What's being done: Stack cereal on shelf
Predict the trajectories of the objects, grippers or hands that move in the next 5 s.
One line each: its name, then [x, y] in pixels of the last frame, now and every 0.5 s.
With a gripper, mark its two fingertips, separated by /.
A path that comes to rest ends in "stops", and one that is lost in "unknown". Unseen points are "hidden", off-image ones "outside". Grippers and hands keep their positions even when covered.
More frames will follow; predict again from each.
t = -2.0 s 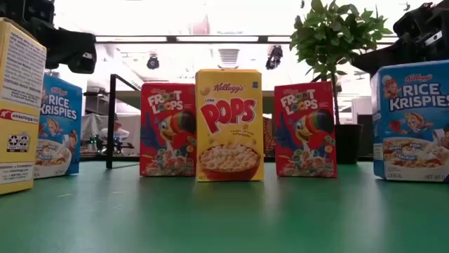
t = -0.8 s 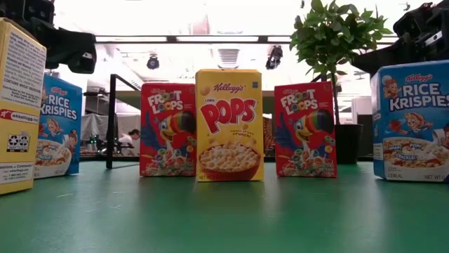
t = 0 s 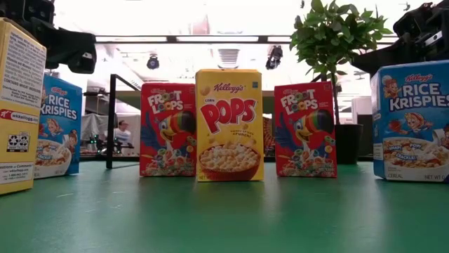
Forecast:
robot's left gripper: [93, 41]/[93, 41] [93, 41]/[93, 41] [93, 41]/[93, 41] [94, 35]/[94, 35] outside outside outside outside outside stops
robot's right gripper: [350, 76]/[350, 77] [350, 76]/[350, 77] [350, 76]/[350, 77] [349, 38]/[348, 39] [344, 20]/[343, 21] outside outside outside outside [242, 51]/[241, 56] [230, 53]/[227, 68]

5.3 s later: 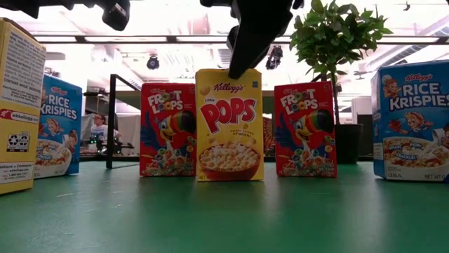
yellow Corn Pops box: [229, 125] [230, 109] [230, 93] [221, 51] [209, 19] [213, 55] [216, 67] stops
robot's right gripper: [232, 77]/[228, 88] [230, 81]/[227, 89] [229, 81]/[228, 87] outside/[230, 3] outside [213, 34]/[217, 39] [208, 50]/[214, 56] [216, 8]/[224, 18] [246, 8]/[247, 10] [257, 55]/[257, 55] [245, 67]/[245, 67]

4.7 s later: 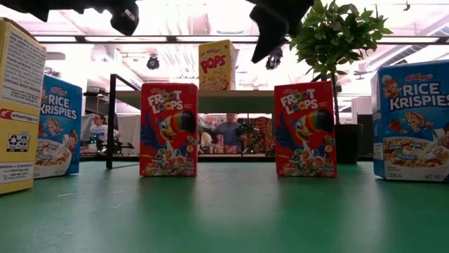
yellow Corn Pops box: [217, 67] [213, 68] [202, 70] [189, 72] [180, 72] [178, 72] [178, 72] [178, 72] [178, 72] hidden hidden
robot's left gripper: outside outside outside outside outside outside [186, 17]/[186, 17] [188, 62]/[188, 62] [191, 65]/[191, 65] [193, 77]/[193, 77] [193, 84]/[193, 84]
robot's right gripper: [252, 62]/[252, 62] [232, 67]/[232, 67] [216, 75]/[216, 75] [208, 80]/[208, 80] [203, 72]/[203, 72] [223, 43]/[223, 43] [256, 15]/[256, 15] [266, 9]/[266, 9] [270, 13]/[270, 13] stops

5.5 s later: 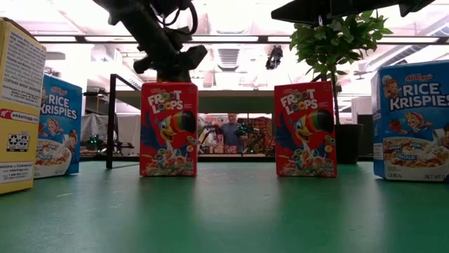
robot's left gripper: [189, 88]/[189, 88] [186, 90]/[186, 90] [187, 90]/[187, 90] [196, 78]/[196, 78] [198, 32]/[198, 32] outside outside [127, 1]/[127, 1] stops
robot's right gripper: [271, 14]/[271, 14] [271, 14]/[271, 14] [271, 14]/[271, 14] [271, 14]/[271, 14] [271, 14]/[271, 14] [271, 14]/[271, 14] [272, 13]/[272, 13] [266, 24]/[266, 24] [309, 51]/[309, 51] [303, 54]/[303, 56] [307, 69]/[303, 76]

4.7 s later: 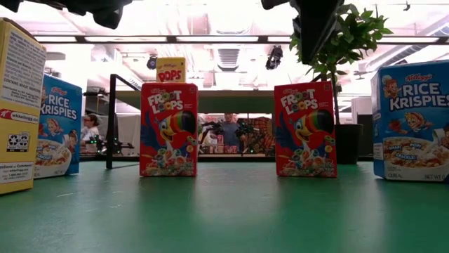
red Froot Loops box: [305, 130] [305, 130] [305, 130] [303, 128] [278, 93] [233, 31] [218, 42] [221, 72] stops
robot's right gripper: [305, 59]/[305, 65] [301, 77]/[298, 83] [305, 100]/[301, 101] [300, 98]/[298, 100] [288, 74]/[287, 80] outside/[241, 6] [221, 31]/[225, 34] [223, 57]/[227, 58] [217, 44]/[222, 46] outside/[214, 10] [212, 57]/[213, 57]

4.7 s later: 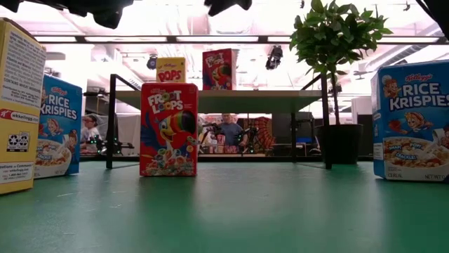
robot's right gripper: [207, 8]/[210, 16] [211, 74]/[212, 74] [219, 94]/[219, 94] [222, 97]/[222, 97] [224, 98]/[224, 98] [224, 90]/[224, 90] [223, 62]/[223, 62] [226, 64]/[226, 64] [227, 65]/[227, 65] [223, 54]/[223, 54] [236, 47]/[236, 47]

